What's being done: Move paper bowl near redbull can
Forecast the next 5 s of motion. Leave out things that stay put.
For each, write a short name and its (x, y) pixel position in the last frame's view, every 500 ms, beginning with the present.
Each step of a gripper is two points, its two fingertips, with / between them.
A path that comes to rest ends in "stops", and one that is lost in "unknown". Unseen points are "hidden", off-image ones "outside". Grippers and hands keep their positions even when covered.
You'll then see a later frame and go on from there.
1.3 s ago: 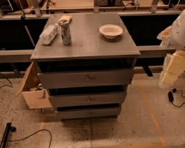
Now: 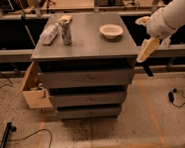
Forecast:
white paper bowl: (111, 31) (111, 31) (111, 31) (111, 31) (111, 31) (111, 31) (111, 31) (111, 31) (110, 30) (108, 29) (107, 27)
robot gripper: (136, 22)/(139, 62) (133, 15)/(137, 54) (131, 14)/(137, 54) (128, 14)/(133, 50) (124, 15)/(129, 46) (120, 18)/(125, 44) (116, 22)/(120, 43) (112, 26)/(115, 43) (110, 29)/(112, 41) (109, 32)/(110, 39) (108, 34)/(109, 38)

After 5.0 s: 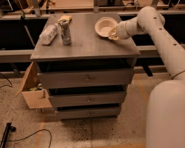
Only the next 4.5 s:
white paper bowl: (107, 27) (100, 32) (93, 37) (87, 40) (82, 42) (80, 42) (79, 42) (81, 42) stops
robot gripper: (108, 34)/(109, 38) (103, 37)/(104, 40) (98, 43)/(99, 46) (93, 47)/(95, 50) (88, 46)/(90, 49) (86, 45)/(88, 48) (85, 43)/(87, 46) (84, 38)/(90, 48) (83, 24)/(100, 51) (96, 8)/(112, 44)

